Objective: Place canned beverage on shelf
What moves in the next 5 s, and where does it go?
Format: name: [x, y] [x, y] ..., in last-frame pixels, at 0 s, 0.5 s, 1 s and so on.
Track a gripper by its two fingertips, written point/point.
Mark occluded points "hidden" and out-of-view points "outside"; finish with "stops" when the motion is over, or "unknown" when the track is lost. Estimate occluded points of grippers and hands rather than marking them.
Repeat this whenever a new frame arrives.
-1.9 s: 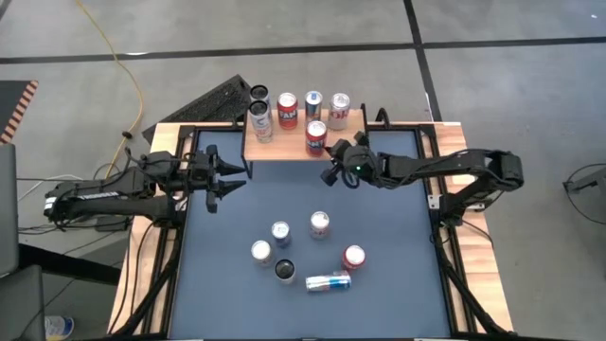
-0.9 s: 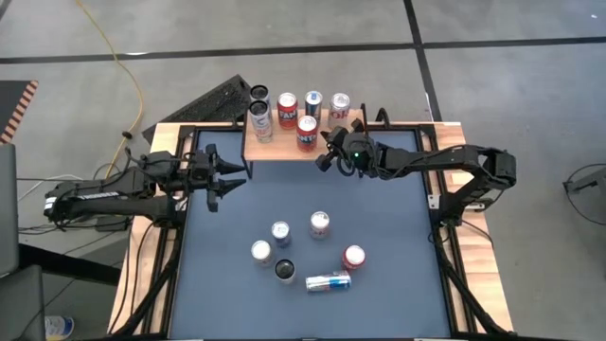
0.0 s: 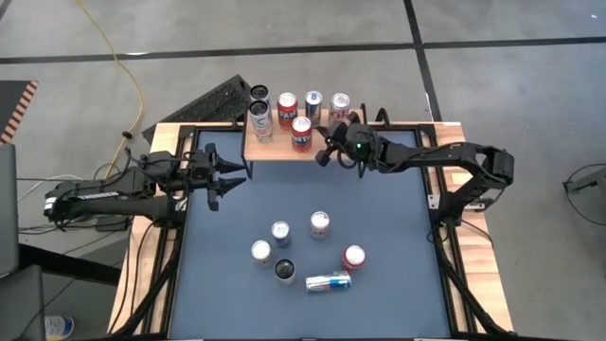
robot's right gripper: [316, 129]/[316, 129] [314, 137]/[314, 137] [312, 132]/[312, 132] [312, 130]/[312, 130] [308, 135]/[308, 135] [309, 130]/[309, 130] [305, 138]/[305, 138] stops

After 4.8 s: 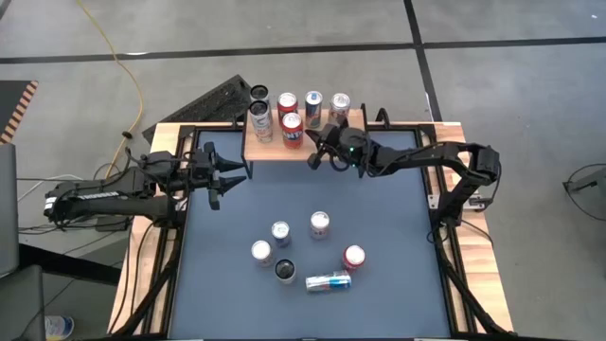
robot's right gripper: [306, 131]/[306, 131] [304, 137]/[304, 137] [304, 133]/[304, 133] [308, 133]/[308, 133] [304, 135]/[304, 135] [303, 135]/[303, 135] [294, 140]/[294, 140] [290, 146]/[290, 146] [288, 144]/[288, 144] [287, 144]/[287, 144] [276, 152]/[276, 152]

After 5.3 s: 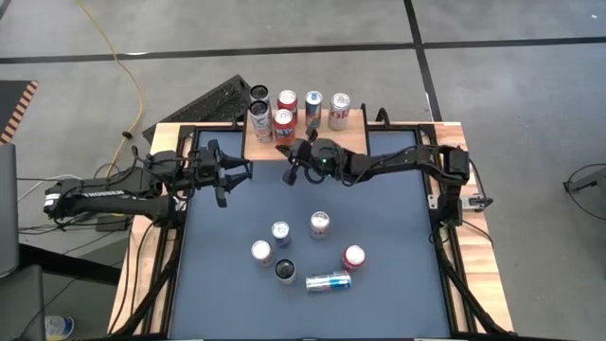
robot's right gripper: [277, 148]/[277, 148] [279, 143]/[279, 143] [284, 139]/[284, 139] [289, 138]/[289, 138] [283, 141]/[283, 141] [283, 138]/[283, 138] [283, 141]/[283, 141] [280, 140]/[280, 140] [285, 139]/[285, 139] [291, 137]/[291, 137] [284, 143]/[284, 143]

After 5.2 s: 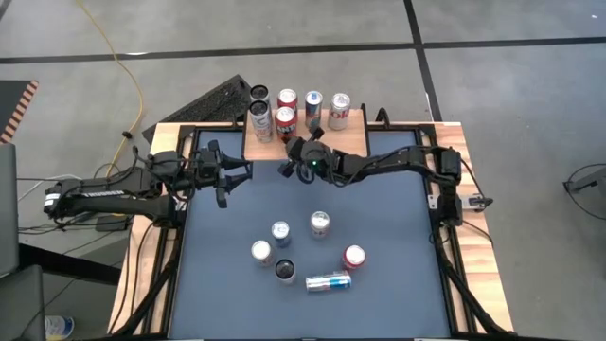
robot's left gripper: [250, 163]/[252, 174] [250, 163]/[252, 174] [250, 163]/[252, 174] [250, 165]/[252, 176] [257, 169]/[259, 178] [258, 170]/[260, 180] [263, 180]/[264, 191] [264, 155]/[268, 165] [268, 162]/[270, 172] [271, 173]/[271, 182] [272, 210]/[268, 222]
robot's right gripper: [284, 138]/[284, 138] [287, 136]/[287, 136] [289, 140]/[289, 140] [308, 159]/[308, 159] [363, 178]/[363, 178] [368, 189]/[368, 189] stops

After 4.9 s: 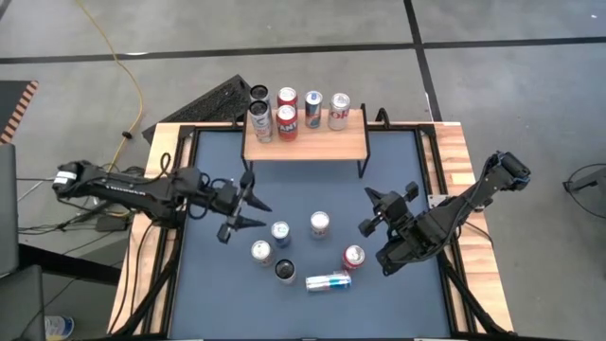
robot's left gripper: [271, 211]/[266, 223] [273, 208]/[269, 220] [273, 202]/[271, 214] [273, 202]/[271, 214] [274, 197]/[272, 210] [272, 180]/[274, 192] [272, 164]/[276, 177] [291, 158]/[291, 172] [292, 170]/[289, 182] [301, 175]/[298, 190] [295, 208]/[286, 222]
robot's right gripper: [367, 188]/[367, 188] [366, 189]/[366, 189] [366, 189]/[366, 189] [366, 190]/[366, 190] [366, 190]/[366, 190] [366, 191]/[366, 191] [365, 193]/[365, 193] [365, 194]/[365, 194] [363, 194]/[363, 194] [346, 179]/[346, 179] [327, 156]/[327, 156]

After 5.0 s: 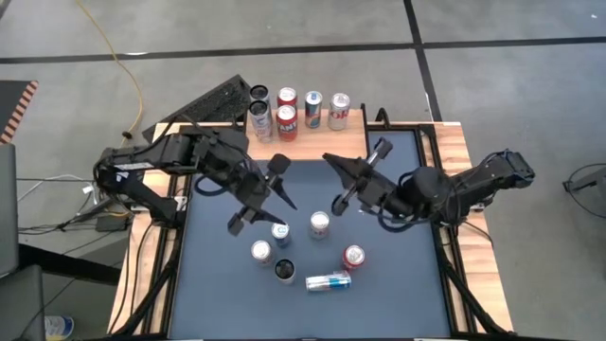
robot's left gripper: [295, 208]/[286, 222] [292, 206]/[283, 220] [287, 176]/[283, 190] [290, 168]/[287, 180] [289, 162]/[287, 173] [283, 150]/[283, 161] [283, 151]/[282, 163] [282, 155]/[281, 166] [284, 156]/[282, 167] [289, 186]/[286, 199] [247, 170]/[246, 186]
robot's right gripper: [327, 156]/[327, 156] [305, 201]/[305, 201] [316, 218]/[316, 218] [331, 235]/[331, 235] [336, 243]/[336, 243] [335, 242]/[335, 242] [335, 242]/[335, 242] [335, 242]/[335, 242] [335, 242]/[335, 242] [334, 235]/[334, 235] [328, 229]/[328, 227]

